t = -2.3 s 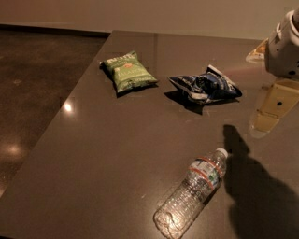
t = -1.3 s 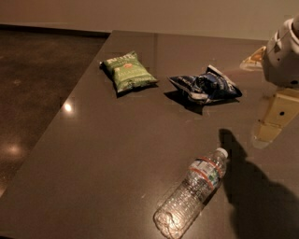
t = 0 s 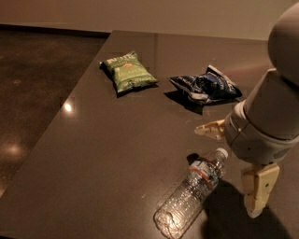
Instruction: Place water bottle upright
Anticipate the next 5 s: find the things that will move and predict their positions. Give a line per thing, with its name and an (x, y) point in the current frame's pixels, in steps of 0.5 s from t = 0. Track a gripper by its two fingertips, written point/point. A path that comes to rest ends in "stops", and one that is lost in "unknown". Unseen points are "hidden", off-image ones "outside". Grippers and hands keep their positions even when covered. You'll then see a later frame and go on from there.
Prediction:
clear plastic water bottle: (192, 193) (191, 193) (191, 193) (194, 185) (206, 157) (201, 138) (200, 128) (205, 123) (215, 116) (220, 117) (222, 100)
robot gripper: (196, 131)/(253, 215) (195, 144)/(240, 207) (194, 157)/(227, 199) (196, 157)/(221, 185) (203, 132)/(230, 159) (195, 113)/(224, 137) (192, 103)/(222, 127) (196, 98)/(225, 122) (207, 94)/(233, 115) (212, 98)/(235, 114) (214, 84)/(235, 97)

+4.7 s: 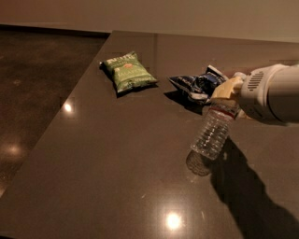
clear plastic water bottle: (221, 117) (222, 92) (223, 67) (220, 58) (220, 54) (218, 48) (213, 27) (220, 24) (237, 38) (251, 48) (260, 52)
robot gripper: (213, 99)/(236, 113) (215, 77)/(235, 89) (217, 54)/(235, 65) (213, 44)/(231, 54) (211, 39)/(230, 49) (210, 33)/(229, 42) (206, 10)/(225, 20) (215, 7)/(234, 16) (230, 24)/(248, 28) (242, 39)/(262, 37) (252, 48)/(276, 41)

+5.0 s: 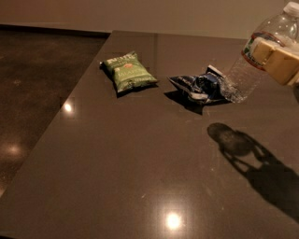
clear plastic water bottle: (260, 52) (263, 63) (261, 78) (252, 89) (243, 99) (239, 105) (235, 110) (233, 112) (232, 114) (229, 117) (229, 119)
robot gripper: (252, 48)/(276, 41) (254, 60)/(279, 51) (252, 77)/(274, 65) (244, 88)/(264, 75) (235, 99)/(254, 84) (231, 105)/(249, 89) (228, 110)/(244, 93) (225, 112)/(243, 95) (223, 113)/(242, 96) (217, 120)/(240, 96) (211, 134)/(248, 94)

